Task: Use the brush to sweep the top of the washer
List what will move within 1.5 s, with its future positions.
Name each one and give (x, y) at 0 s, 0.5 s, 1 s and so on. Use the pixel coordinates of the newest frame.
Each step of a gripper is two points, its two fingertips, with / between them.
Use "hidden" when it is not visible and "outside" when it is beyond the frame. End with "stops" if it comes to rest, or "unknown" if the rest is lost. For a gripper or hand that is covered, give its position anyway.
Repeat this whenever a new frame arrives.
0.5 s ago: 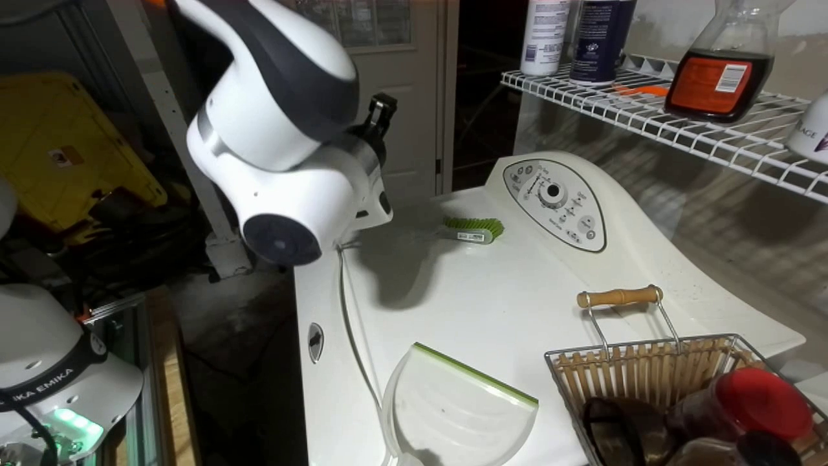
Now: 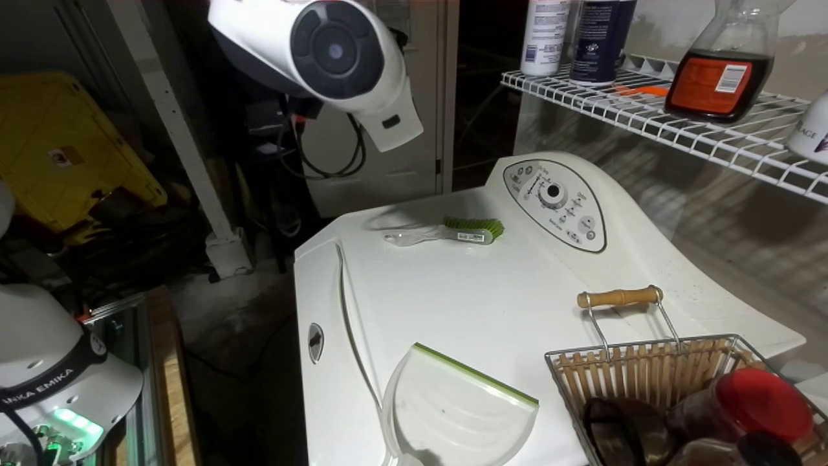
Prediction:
gripper: (381, 117)/(396, 67) (402, 154)/(424, 112) (403, 156)/(425, 114) (424, 172)/(442, 129)

